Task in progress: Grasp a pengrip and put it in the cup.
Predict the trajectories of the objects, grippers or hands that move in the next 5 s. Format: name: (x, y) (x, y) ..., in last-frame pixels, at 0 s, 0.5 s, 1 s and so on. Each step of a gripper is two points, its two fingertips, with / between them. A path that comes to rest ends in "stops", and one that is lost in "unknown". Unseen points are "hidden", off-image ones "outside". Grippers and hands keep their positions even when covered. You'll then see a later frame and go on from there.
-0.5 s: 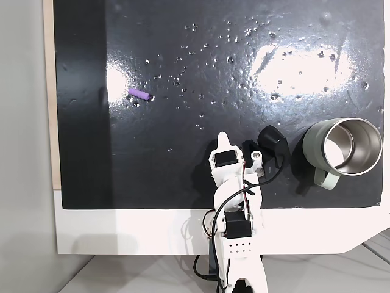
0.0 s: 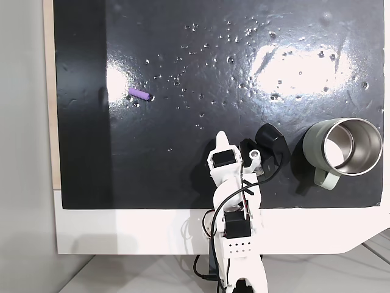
gripper: (227, 133)/(227, 133) (223, 136)/(223, 136) (200, 113)/(200, 113) (162, 105)/(162, 105) (142, 109)/(142, 109) (126, 104)/(126, 104) (128, 109)/(128, 109) (131, 104)/(131, 83) (136, 102)/(139, 76) (142, 103)/(143, 98) (151, 100)/(151, 99)

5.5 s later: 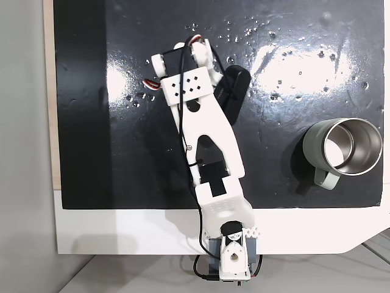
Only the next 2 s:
purple pen grip: hidden hidden (335, 126) (350, 135) (365, 143)
gripper: (190, 84)/(190, 84) (259, 92)/(259, 91) (324, 120)/(324, 120) (361, 137)/(362, 136) (368, 146)/(370, 143)

